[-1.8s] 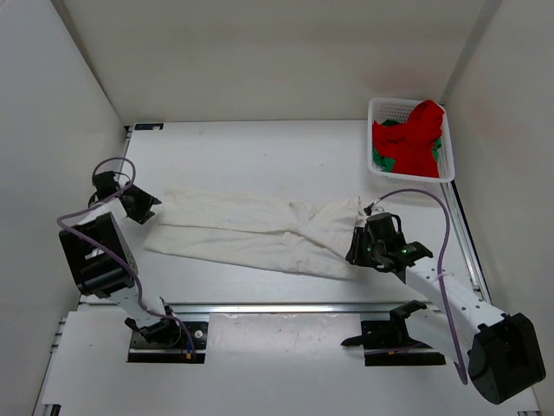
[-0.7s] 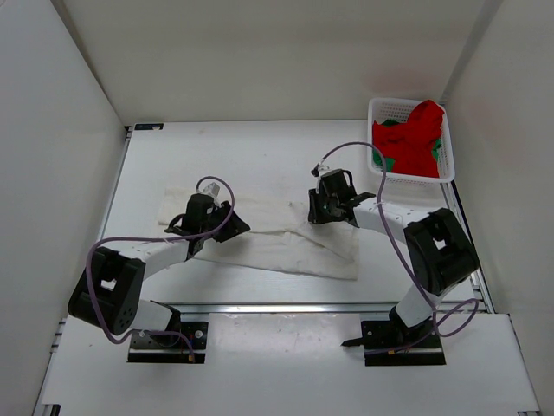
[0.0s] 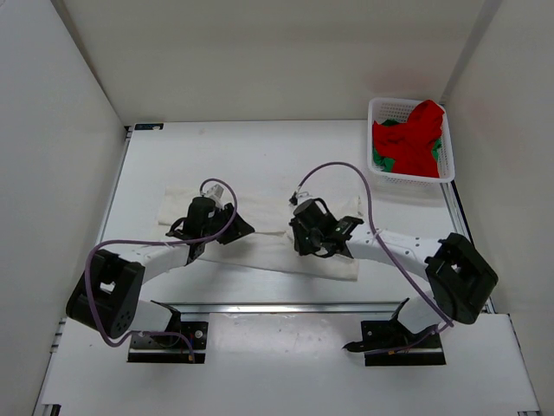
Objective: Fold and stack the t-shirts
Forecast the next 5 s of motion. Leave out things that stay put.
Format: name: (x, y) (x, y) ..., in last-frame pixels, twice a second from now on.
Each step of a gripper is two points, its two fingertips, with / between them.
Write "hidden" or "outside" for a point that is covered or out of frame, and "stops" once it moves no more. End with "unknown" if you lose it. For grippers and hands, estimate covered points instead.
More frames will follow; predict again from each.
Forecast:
robot's left gripper: (246, 233)/(254, 229) (242, 228)/(251, 224) (280, 251)/(288, 250) (294, 250)/(303, 248) (301, 247)/(301, 247) (275, 254)/(289, 253) (269, 217)/(282, 213) (246, 208)/(255, 200) (227, 206)/(234, 196) (262, 213)/(272, 205) (257, 230)/(267, 222)
robot's right gripper: (295, 248)/(295, 248) (310, 234)/(313, 234) (302, 252)/(306, 250) (322, 248)/(327, 248) (328, 254)/(333, 254) (334, 254)/(339, 254) (352, 212)/(358, 215) (353, 208)/(353, 208) (361, 206)/(366, 209) (354, 225)/(359, 227) (352, 236)/(352, 236)

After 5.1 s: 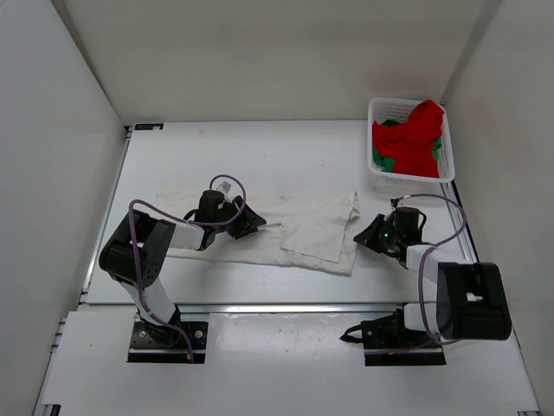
white t-shirt: (259, 230) (259, 231) (257, 227) (251, 216) (239, 192) (236, 181) (240, 185) (242, 187) (273, 212) (298, 217) (298, 217)
robot's left gripper: (255, 229)/(265, 221) (251, 228)/(260, 220) (249, 226)/(258, 218) (257, 228)/(268, 224) (243, 232)/(255, 229) (225, 237)/(238, 233) (216, 209)/(230, 206) (216, 218)/(229, 215) (230, 241)/(244, 240) (244, 284)/(262, 286) (264, 291)/(276, 292)
robot's right gripper: (356, 238)/(356, 238) (362, 247)/(362, 247) (366, 244)/(370, 247) (318, 232)/(318, 232) (288, 160)/(288, 160) (302, 139)/(305, 139) (250, 237)/(257, 236) (226, 219)/(226, 219) (312, 234)/(319, 236) (327, 274)/(339, 276) (340, 297)/(349, 299)

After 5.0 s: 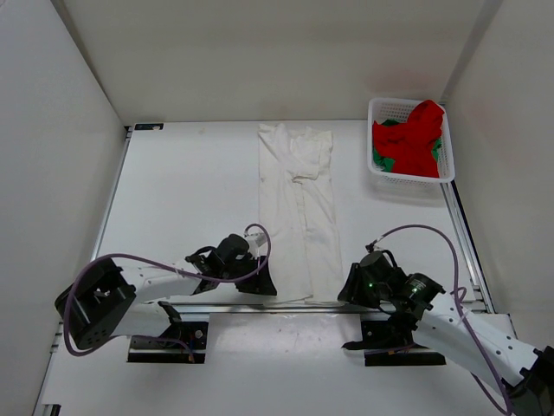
white t-shirt: (298, 217) (296, 220) (294, 198) (294, 184) (294, 183) (293, 186) (288, 204) (287, 210) (285, 212) (283, 215) (285, 208)
robot's left gripper: (265, 292)/(277, 293) (260, 299)/(261, 299) (261, 239)/(262, 238) (260, 189)/(261, 188) (247, 182)/(256, 176) (266, 221)/(272, 218) (255, 254)/(262, 251) (236, 257)/(251, 254) (243, 261)/(250, 260) (240, 274)/(240, 274) (250, 207)/(250, 207)
robot's right gripper: (340, 298)/(349, 301) (335, 306)/(335, 306) (341, 244)/(341, 244) (331, 184)/(331, 184) (330, 178)/(337, 181) (323, 223)/(323, 223) (324, 252)/(324, 252) (325, 260)/(333, 261) (321, 264)/(325, 264) (316, 280)/(316, 280) (330, 215)/(330, 215)

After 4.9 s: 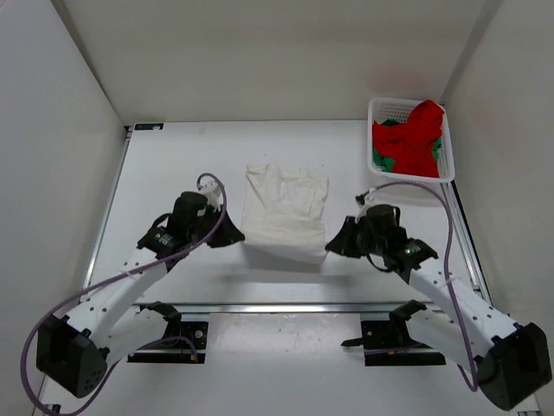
white t-shirt: (285, 214) (286, 197) (285, 193) (281, 203) (276, 215) (275, 217) (274, 218) (274, 218) (284, 209) (202, 184) (148, 162)
robot's left gripper: (244, 236)/(244, 236) (247, 160)/(247, 160) (240, 162)/(249, 157) (255, 208)/(262, 205) (244, 229)/(253, 225) (250, 205)/(257, 201) (231, 201)/(238, 193) (225, 224)/(237, 217) (264, 207)/(264, 207) (165, 174)/(165, 173) (152, 172)/(152, 172)
robot's right gripper: (327, 246)/(327, 246) (324, 162)/(324, 162) (323, 160)/(333, 163) (308, 215)/(308, 215) (309, 232)/(309, 232) (303, 198)/(303, 198) (304, 198)/(305, 199) (299, 205)/(310, 205) (311, 223)/(321, 224) (310, 229)/(318, 230) (303, 233)/(312, 233)

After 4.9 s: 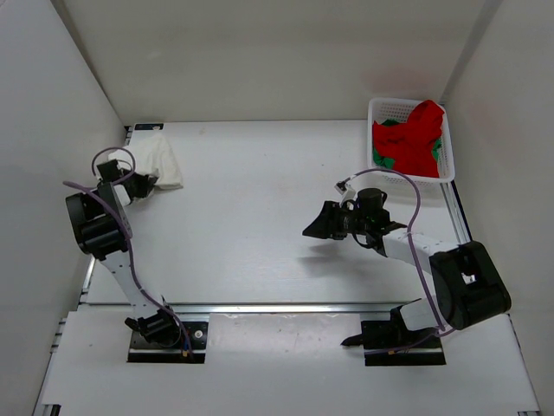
white t-shirt: (148, 163) (146, 155) (145, 151) stops
red t-shirt: (410, 141) (410, 141) (410, 141) (410, 141) (410, 141) (410, 141) (410, 141) (410, 141) (396, 144) (342, 160) (289, 178)
robot's left gripper: (155, 180)/(155, 180) (147, 173)/(151, 159) (174, 194)/(180, 182) (238, 166)/(239, 166) (259, 199)/(259, 199) (257, 212)/(261, 211) (267, 230)/(274, 229) (264, 234)/(271, 234) (264, 236)/(271, 235) (254, 218)/(260, 216) (222, 203)/(226, 199)
robot's right gripper: (304, 232)/(312, 233) (297, 233)/(307, 233) (303, 231)/(303, 231) (304, 211)/(304, 211) (296, 195)/(296, 195) (346, 170)/(346, 170) (416, 143)/(423, 147) (415, 141)/(422, 145) (415, 129)/(415, 129) (378, 61)/(378, 61) (344, 71)/(344, 71)

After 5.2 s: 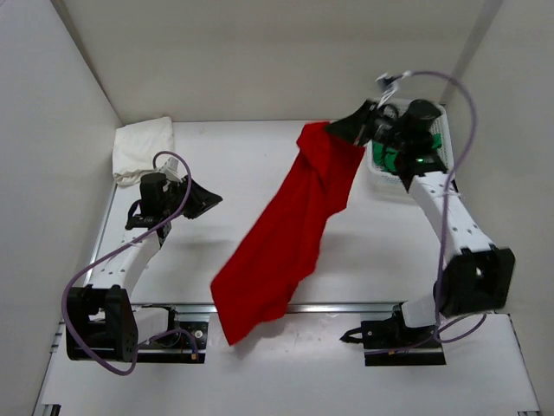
red t-shirt: (287, 232) (299, 220) (297, 217) (297, 217) (297, 217) (298, 216) (293, 207) (278, 208) (277, 210) (283, 193) (290, 172)
robot's left gripper: (217, 202)/(222, 197) (254, 222)/(260, 222) (279, 251)/(290, 252) (330, 277)/(341, 286) (330, 283)/(343, 294) (339, 283)/(349, 291) (316, 275)/(316, 275) (213, 211)/(213, 211) (211, 210)/(211, 210) (201, 163)/(201, 163) (154, 105)/(154, 105)
robot's right gripper: (324, 127)/(324, 127) (272, 133)/(278, 134) (328, 199)/(333, 200) (373, 227)/(381, 232) (371, 232)/(378, 237) (372, 231)/(379, 236) (368, 229)/(374, 234) (330, 224)/(340, 227) (319, 205)/(330, 209) (324, 181)/(324, 181) (352, 109)/(352, 109)

